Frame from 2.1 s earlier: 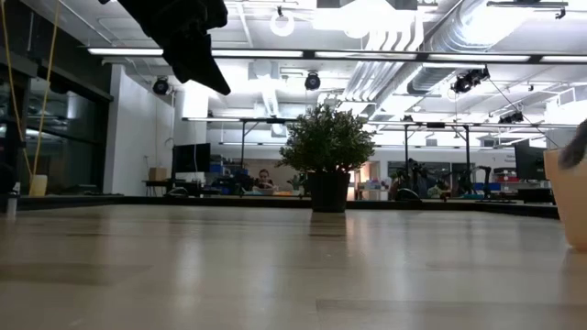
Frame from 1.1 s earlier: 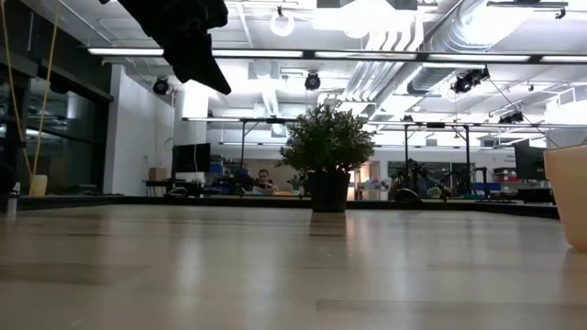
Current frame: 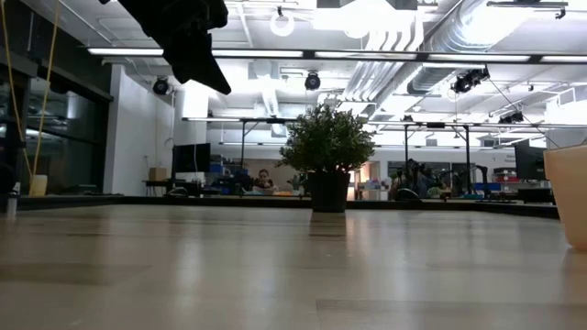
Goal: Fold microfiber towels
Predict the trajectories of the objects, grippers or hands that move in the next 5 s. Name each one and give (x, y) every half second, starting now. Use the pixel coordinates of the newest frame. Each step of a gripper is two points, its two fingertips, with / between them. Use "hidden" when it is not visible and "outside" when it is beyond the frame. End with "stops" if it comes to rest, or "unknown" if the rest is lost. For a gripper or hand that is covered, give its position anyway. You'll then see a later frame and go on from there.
teal microfiber towel: hidden hidden hidden hidden hidden hidden hidden hidden (24, 207) (194, 186) (284, 175)
robot's left gripper: (229, 92)/(229, 92) (230, 87)/(230, 87) outside outside (170, 33)/(161, 16) outside outside outside outside (262, 118)/(262, 118) (293, 93)/(293, 93)
robot's right gripper: outside outside (425, 45)/(432, 62) (359, 11)/(364, 44) (352, 18)/(356, 45) (355, 30)/(360, 57) (356, 32)/(361, 60) (356, 33)/(362, 60) (356, 34)/(362, 61) (356, 32)/(361, 59) (353, 58)/(356, 85)

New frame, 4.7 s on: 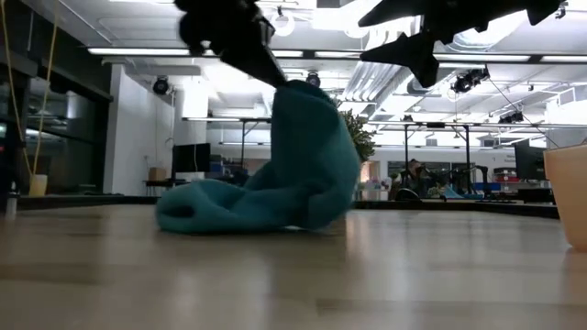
teal microfiber towel: (280, 174) (287, 176) (269, 156) (289, 107) (273, 87) (267, 129) (275, 207) (276, 210) stops
robot's left gripper: (288, 92)/(288, 92) (295, 90)/(295, 90) (283, 68)/(283, 68) outside outside (257, 22)/(257, 22) (166, 159)/(166, 159) (180, 129)/(180, 121) (180, 160)/(157, 157) (171, 202)/(149, 214) (168, 210)/(158, 216)
robot's right gripper: (357, 27)/(361, 57) (339, 80)/(341, 101) (331, 93)/(335, 96) (358, 43)/(364, 50) (361, 40)/(365, 49) (361, 39)/(365, 51) (360, 36)/(365, 51) (359, 35)/(364, 51) (354, 52)/(360, 66) stops

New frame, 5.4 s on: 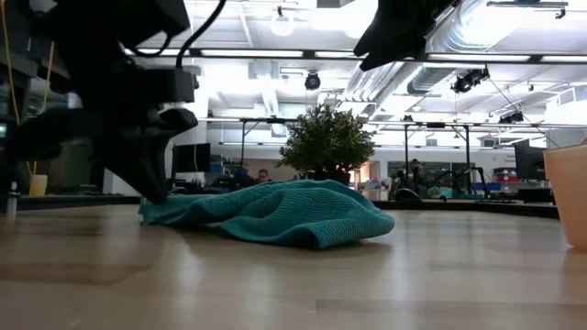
teal microfiber towel: (277, 213) (277, 213) (277, 213) (275, 213) (260, 191) (246, 173) (239, 170) (231, 139) (218, 111) (214, 105) (217, 105)
robot's left gripper: (165, 205)/(165, 206) (150, 200)/(128, 206) (155, 226)/(131, 236) (135, 221)/(135, 221) (190, 104)/(190, 104) (208, 56)/(208, 56) (210, 56)/(210, 56) (223, 8)/(223, 8) outside outside outside
robot's right gripper: (356, 56)/(362, 68) (356, 58)/(363, 70) (356, 58)/(363, 70) (357, 59)/(363, 71) (356, 58)/(363, 72) (342, 144)/(343, 154) (278, 172)/(288, 179) (277, 188)/(288, 195) (258, 161)/(267, 169) (271, 144)/(279, 150) (291, 136)/(294, 139)

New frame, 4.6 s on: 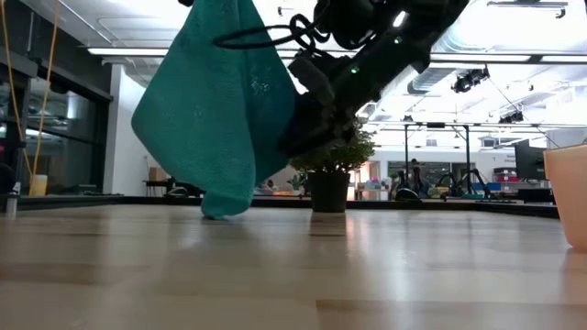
teal microfiber towel: (216, 105) (217, 105) (270, 105) (291, 109) (312, 113) (339, 174) (358, 234) (358, 232) (360, 225) (365, 220) (365, 220)
robot's left gripper: outside outside outside outside outside (160, 64)/(160, 64) (244, 106)/(244, 106) (308, 212)/(308, 212) (263, 212)/(263, 212) (253, 173)/(253, 173) (272, 217)/(272, 217)
robot's right gripper: (278, 148)/(286, 153) (299, 135)/(300, 136) (348, 62)/(348, 63) outside outside (422, 72)/(422, 72) (411, 130)/(411, 130) (410, 122)/(410, 122) (437, 139)/(437, 139) (416, 150)/(416, 150) (414, 150)/(414, 150)

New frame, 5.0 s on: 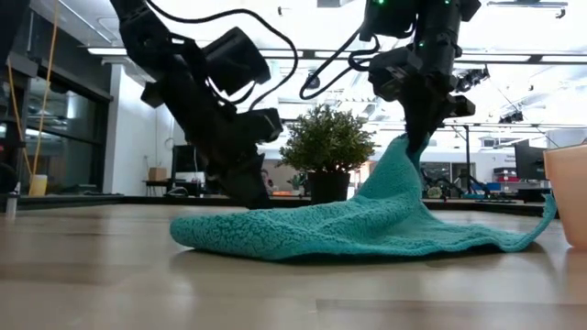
teal microfiber towel: (365, 220) (358, 215) (355, 219) (352, 225) (352, 225) (348, 225) (326, 227) (289, 230) (289, 230) (259, 236) (260, 236)
robot's left gripper: (272, 217)/(272, 217) (241, 213)/(241, 213) (237, 199)/(237, 199) (239, 187)/(239, 187) (240, 133)/(240, 133) (217, 202)/(217, 202) (150, 244)/(150, 244) (89, 212)/(89, 212) (161, 192)/(161, 192) (107, 244)/(107, 244) (170, 161)/(170, 161)
robot's right gripper: (414, 150)/(414, 150) (415, 159)/(415, 159) (415, 199)/(415, 199) (410, 184)/(422, 180) (413, 168)/(417, 181) (412, 166)/(412, 183) (402, 161)/(405, 179) (396, 160)/(398, 177) (392, 159)/(395, 176) (391, 159)/(395, 176) (366, 158)/(377, 173)

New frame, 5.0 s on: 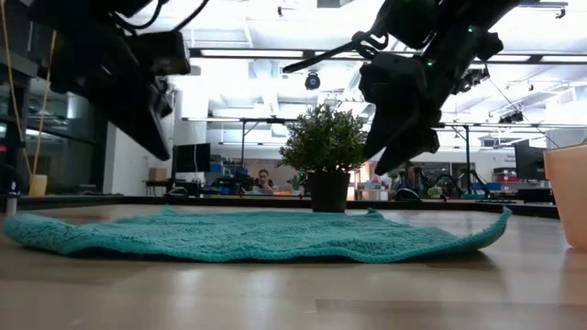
teal microfiber towel: (260, 236) (260, 236) (260, 236) (260, 236) (261, 235) (262, 235) (270, 225) (278, 215) (284, 206) (281, 198) (278, 191)
robot's left gripper: (170, 161)/(170, 161) (189, 174)/(193, 170) (159, 203)/(171, 193) (163, 216)/(177, 205) (174, 212)/(180, 208) (179, 208)/(179, 208) (180, 208)/(180, 208) (189, 199)/(189, 199) (216, 140)/(216, 140) (186, 114)/(186, 114) (156, 132)/(156, 132)
robot's right gripper: (366, 158)/(377, 173) (357, 154)/(369, 169) (356, 154)/(369, 169) (356, 154)/(369, 169) (378, 177)/(398, 186) (361, 204)/(378, 215) (361, 210)/(373, 215) (367, 205)/(368, 205) (375, 150)/(375, 150) (393, 128)/(393, 128) (414, 127)/(414, 127)

